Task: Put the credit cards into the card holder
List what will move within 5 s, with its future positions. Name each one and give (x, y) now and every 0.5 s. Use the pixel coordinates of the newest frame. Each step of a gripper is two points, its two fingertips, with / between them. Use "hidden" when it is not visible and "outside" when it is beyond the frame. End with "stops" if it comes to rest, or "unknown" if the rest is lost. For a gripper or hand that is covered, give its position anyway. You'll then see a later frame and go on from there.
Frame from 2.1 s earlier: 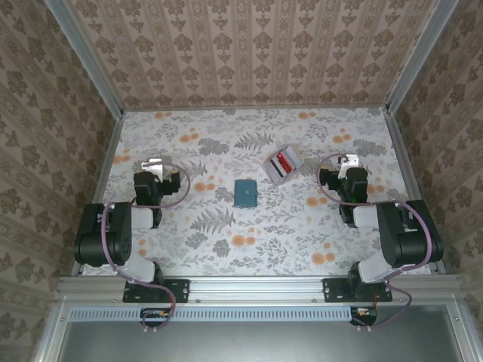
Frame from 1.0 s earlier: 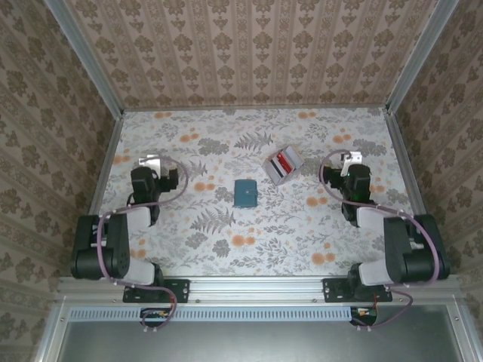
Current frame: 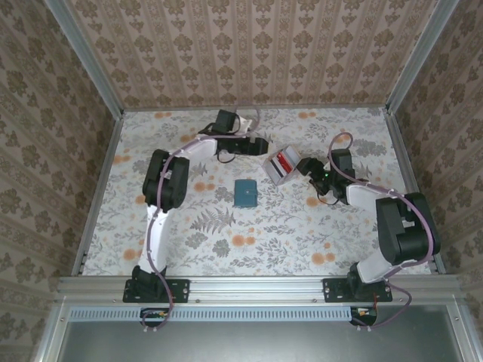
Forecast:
white credit card with black stripe: (291, 158) (286, 155) (282, 152) (280, 151) (280, 151) (280, 151) hidden hidden hidden hidden hidden
robot's left gripper: (253, 150)/(267, 150) (264, 158)/(277, 157) (253, 172)/(266, 169) (219, 159)/(237, 157) (194, 188)/(216, 185) (190, 191)/(212, 186) (190, 190)/(212, 186) (199, 189)/(219, 185) (211, 187)/(230, 182) (226, 187)/(242, 185) (226, 189)/(243, 187)
robot's right gripper: (298, 167)/(309, 180) (287, 155)/(297, 168) (281, 152)/(292, 164) (277, 163)/(293, 165) (248, 194)/(258, 189) (241, 189)/(250, 184) (243, 193)/(251, 188) (248, 190)/(248, 190) (258, 183)/(258, 183) (250, 176)/(250, 176) (250, 177)/(250, 177)

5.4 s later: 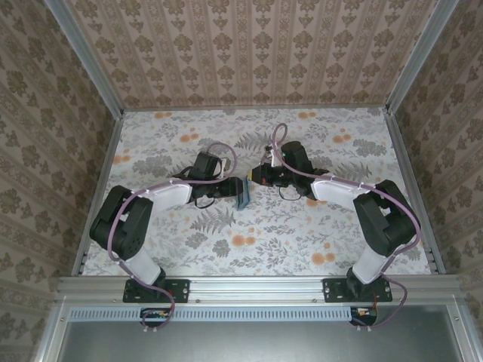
robot's left gripper: (231, 190)/(241, 188) (221, 197)/(225, 196) (222, 196)/(223, 196) (223, 194)/(224, 194) (227, 196)/(227, 196) (226, 196)/(226, 196) (227, 196)/(228, 196) (227, 196)/(228, 196) (225, 203)/(229, 201) (206, 198)/(217, 194) (218, 205)/(226, 203)
robot's right gripper: (249, 176)/(250, 176) (262, 181)/(262, 181) (270, 185)/(275, 187) (254, 181)/(260, 181) (247, 197)/(252, 198) (252, 198)/(258, 198) (249, 198)/(255, 198) (244, 196)/(250, 197) (230, 193)/(235, 194) (246, 187)/(252, 188) (254, 198)/(261, 198)

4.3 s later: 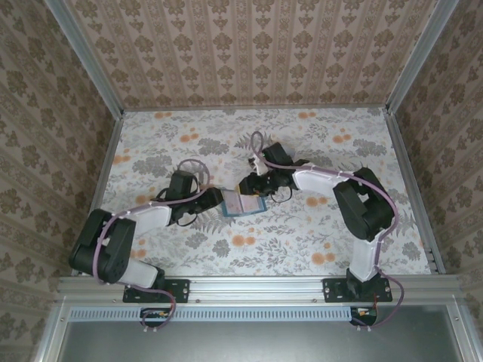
robot's left gripper: (211, 202)/(221, 197) (213, 201)/(223, 197) (220, 206)/(226, 204) (221, 205)/(228, 203) (223, 205)/(229, 203) (223, 204)/(230, 202) (213, 196)/(223, 193) (214, 201)/(222, 198) (210, 202)/(218, 198) (213, 193)/(222, 189) (238, 166)/(247, 163)
robot's right gripper: (239, 192)/(245, 193) (252, 195)/(259, 195) (255, 202)/(262, 201) (251, 201)/(258, 201) (243, 199)/(250, 199) (233, 196)/(239, 197) (232, 197)/(238, 197) (231, 195)/(236, 196) (254, 192)/(260, 192) (279, 180)/(288, 181) (284, 146)/(299, 146)

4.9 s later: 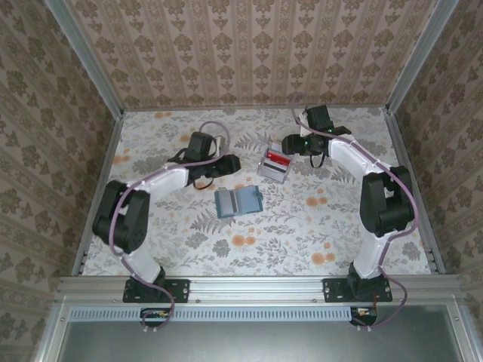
small white box of cards: (276, 161) (273, 166) (271, 168) stops
white credit card with black stripe: (280, 151) (278, 156) (277, 160) (276, 161) (275, 161) (275, 161) (275, 161) (276, 160) (278, 158) (281, 156) (284, 151)
robot's left gripper: (229, 169)/(239, 166) (254, 163)/(263, 160) (247, 154)/(256, 150) (246, 165)/(256, 162) (245, 169)/(255, 167) stops
robot's right gripper: (286, 148)/(300, 148) (279, 147)/(291, 149) (276, 162)/(287, 165) (281, 152)/(294, 151) (278, 162)/(291, 159) (278, 162)/(291, 159) (279, 161)/(292, 158) (280, 159)/(293, 156) (282, 158)/(291, 155) (284, 155)/(287, 154) (285, 150)/(286, 150)

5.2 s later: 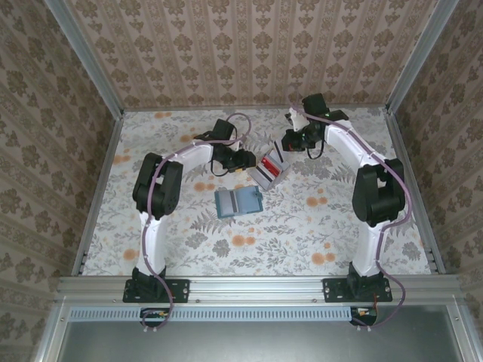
white credit card with black stripe: (285, 149) (267, 165) (248, 199) (244, 200) (244, 199) (243, 198) (244, 198) (243, 197) (243, 197) (244, 199) (246, 202)
robot's left gripper: (245, 169)/(254, 166) (232, 162)/(242, 160) (215, 193)/(224, 191) (212, 207)/(220, 205) (215, 207)/(220, 205) stops
robot's right gripper: (283, 148)/(284, 148) (268, 163)/(268, 163) (249, 197)/(249, 197) (245, 198)/(245, 199) (244, 197)/(245, 197) (243, 196)/(244, 196) (245, 196)/(246, 196) (246, 197)/(247, 197) (244, 195)/(244, 195) (246, 198)/(247, 199) (248, 201)/(248, 201)

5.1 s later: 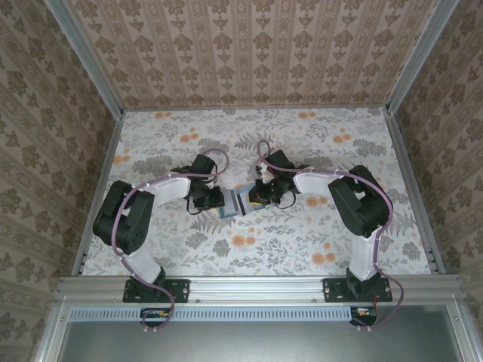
white credit card with black stripe: (247, 202) (245, 200) (243, 198) (241, 195) (237, 196) (234, 198) (236, 200) (238, 200) (238, 200) (236, 202) (234, 206)
robot's left gripper: (218, 207)/(221, 206) (218, 206)/(222, 206) (218, 206)/(222, 205) (219, 206)/(222, 205) (219, 206)/(221, 206) (219, 206)/(221, 206) (222, 205)/(223, 205) (223, 204)/(224, 204) (220, 177)/(226, 176) (225, 187)/(230, 186) (216, 210)/(222, 209)
robot's right gripper: (249, 202)/(249, 203) (247, 202)/(247, 202) (245, 197)/(245, 197) (244, 194)/(244, 194) (238, 195)/(239, 195) (234, 198)/(235, 198) (237, 201)/(242, 200) (240, 193)/(247, 192) (258, 203)/(264, 203) (260, 209)/(267, 209) (241, 194)/(247, 194)

